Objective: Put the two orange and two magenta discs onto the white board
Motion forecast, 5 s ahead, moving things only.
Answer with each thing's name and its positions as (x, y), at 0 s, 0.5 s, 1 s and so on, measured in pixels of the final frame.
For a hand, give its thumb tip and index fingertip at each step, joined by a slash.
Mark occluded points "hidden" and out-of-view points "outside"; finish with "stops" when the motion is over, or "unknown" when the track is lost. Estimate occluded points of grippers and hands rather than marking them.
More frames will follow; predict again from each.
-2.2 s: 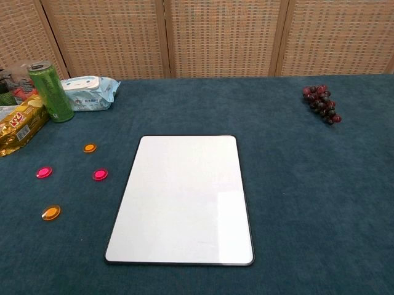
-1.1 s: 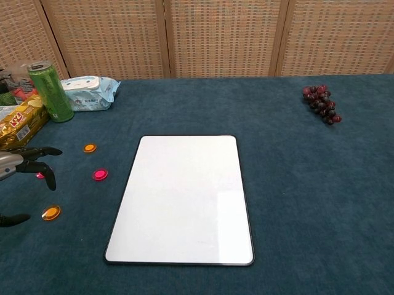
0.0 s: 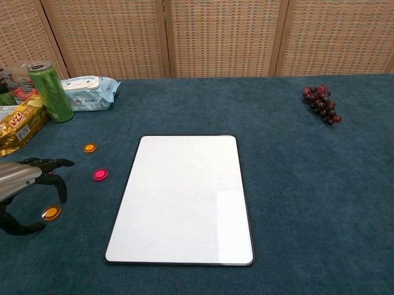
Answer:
orange disc: (51, 213) (50, 214) (50, 213) (56, 203) (90, 172) (138, 151) (152, 156) stops
robot hand: (45, 226)/(64, 203) (45, 223)/(58, 205) (43, 220)/(56, 204) (49, 210)/(60, 194) (84, 179)/(94, 164) (134, 157)/(141, 145) (146, 157)/(159, 119) (107, 144)/(119, 121) (83, 149)/(93, 131) (82, 153)/(91, 138) (85, 156)/(91, 143)

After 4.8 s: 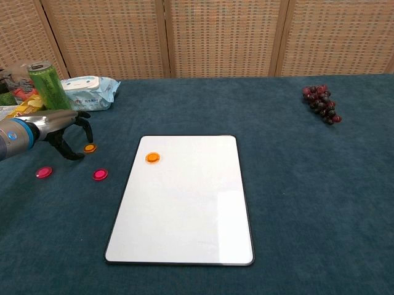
orange disc: (90, 148) (89, 149) (91, 149) (120, 140) (170, 147) (182, 149) (185, 160) stops
robot hand: (84, 155)/(91, 142) (86, 156)/(91, 144) (87, 155)/(92, 143) (116, 147)/(122, 134) (166, 155)/(171, 142) (179, 154)/(184, 136) (164, 158)/(179, 121) (105, 175)/(120, 153) (91, 181)/(103, 161) (97, 184)/(105, 169) (101, 182)/(107, 169)

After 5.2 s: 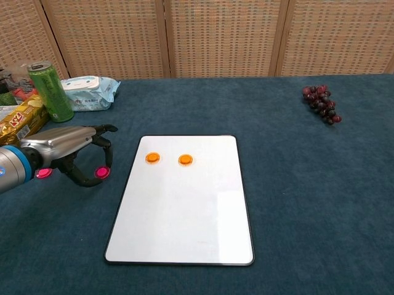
magenta disc: (102, 172) (130, 169) (143, 173) (145, 176) stops
magenta disc: (44, 172) hidden hidden hidden (44, 172) (44, 172) (44, 172) (43, 173) (45, 173) (73, 158) (139, 158)
robot hand: (102, 181)/(109, 167) (131, 178)/(137, 164) (143, 180)/(156, 152) (119, 174)/(138, 140) (66, 167)/(81, 145) (37, 173)/(52, 154) (34, 177)/(50, 158) (36, 182)/(50, 165) (42, 180)/(50, 166) (69, 166)/(77, 152) (136, 166)/(144, 151)

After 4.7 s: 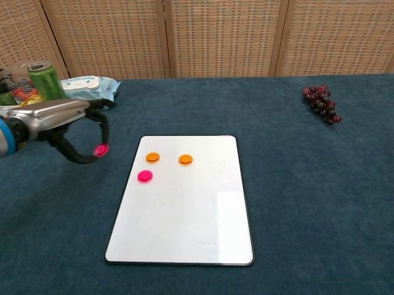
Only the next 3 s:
magenta disc: (101, 150) (165, 163) (178, 170) (177, 176) (179, 176) stops
robot hand: (97, 158)/(105, 143) (162, 171)/(169, 157) (175, 178)/(182, 163) (175, 184)/(181, 170) (177, 184)/(182, 170) (178, 185)/(186, 169) (179, 179)/(195, 152)

